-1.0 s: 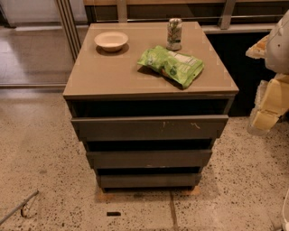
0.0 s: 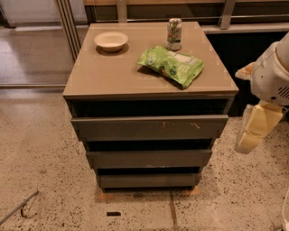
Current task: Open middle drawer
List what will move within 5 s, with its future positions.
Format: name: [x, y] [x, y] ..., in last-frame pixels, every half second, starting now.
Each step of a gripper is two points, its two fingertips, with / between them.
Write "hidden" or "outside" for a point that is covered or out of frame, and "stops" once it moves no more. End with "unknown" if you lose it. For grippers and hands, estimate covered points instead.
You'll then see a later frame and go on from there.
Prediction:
robot gripper: [236, 75]/[241, 151] [217, 107]/[221, 175] [209, 119]/[215, 184] [204, 123]/[212, 187] [194, 133]/[203, 190] [188, 142]/[196, 193] [186, 148]/[194, 195] [185, 151]/[194, 198] [183, 152]/[192, 197] [181, 150]/[188, 194] [179, 148]/[185, 190]

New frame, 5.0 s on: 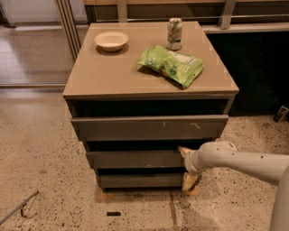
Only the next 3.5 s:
gray middle drawer: [149, 157] [149, 157] [149, 157] [149, 158] [149, 160] [149, 163] [149, 165] [149, 167]
robot gripper: [179, 148]/[185, 190] [177, 145]/[182, 186] [177, 145]/[181, 185] [177, 146]/[182, 187] [179, 151]/[185, 191] [180, 156]/[188, 196] [181, 163]/[191, 203] [182, 168]/[194, 208]

